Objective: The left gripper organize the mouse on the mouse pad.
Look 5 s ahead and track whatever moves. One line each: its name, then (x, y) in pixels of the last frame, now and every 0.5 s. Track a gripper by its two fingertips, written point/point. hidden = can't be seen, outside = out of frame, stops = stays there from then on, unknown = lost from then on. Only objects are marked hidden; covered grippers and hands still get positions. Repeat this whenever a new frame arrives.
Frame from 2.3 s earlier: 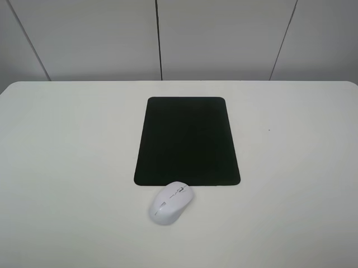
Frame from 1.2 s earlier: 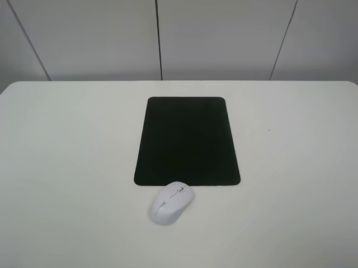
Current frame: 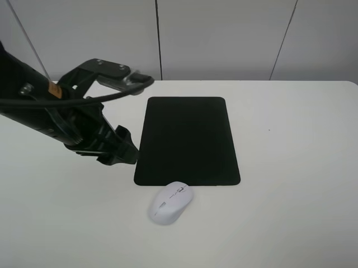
black robot gripper: (116, 147)/(138, 160) (138, 164)/(168, 181) (148, 170)/(183, 188) (149, 166)/(184, 184) (147, 170)/(183, 190) (148, 183)/(186, 204) (149, 187)/(187, 208) (151, 192)/(188, 212) (154, 195)/(189, 215) (155, 196)/(189, 215) (157, 198)/(186, 213)

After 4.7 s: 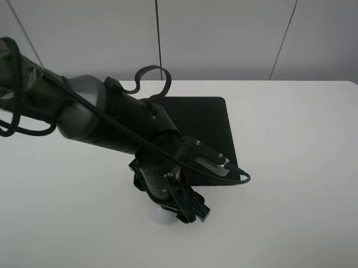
white computer mouse: (171, 203) (172, 204) (172, 204) (169, 190) (165, 174) (167, 140) (182, 128) (183, 129) (181, 129) (180, 134) (181, 135)
black robot gripper: (155, 197)/(189, 215) (159, 199)/(184, 212) (159, 199)/(183, 212) (155, 185)/(181, 197) (151, 169)/(178, 180) (153, 139)/(181, 144) (168, 129)/(196, 131) (170, 131)/(197, 132) (168, 131)/(194, 132) (167, 135)/(193, 136) (168, 136)/(194, 136)

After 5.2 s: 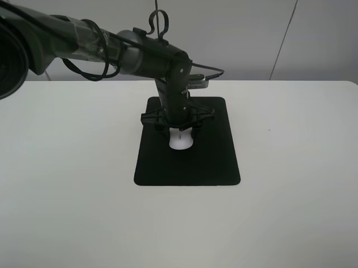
black robot gripper: (168, 137)/(194, 136) (160, 139)/(198, 139) (159, 113)/(200, 114) (149, 94)/(187, 100) (101, 89)/(142, 94) (18, 93)/(63, 99) outside outside outside outside outside

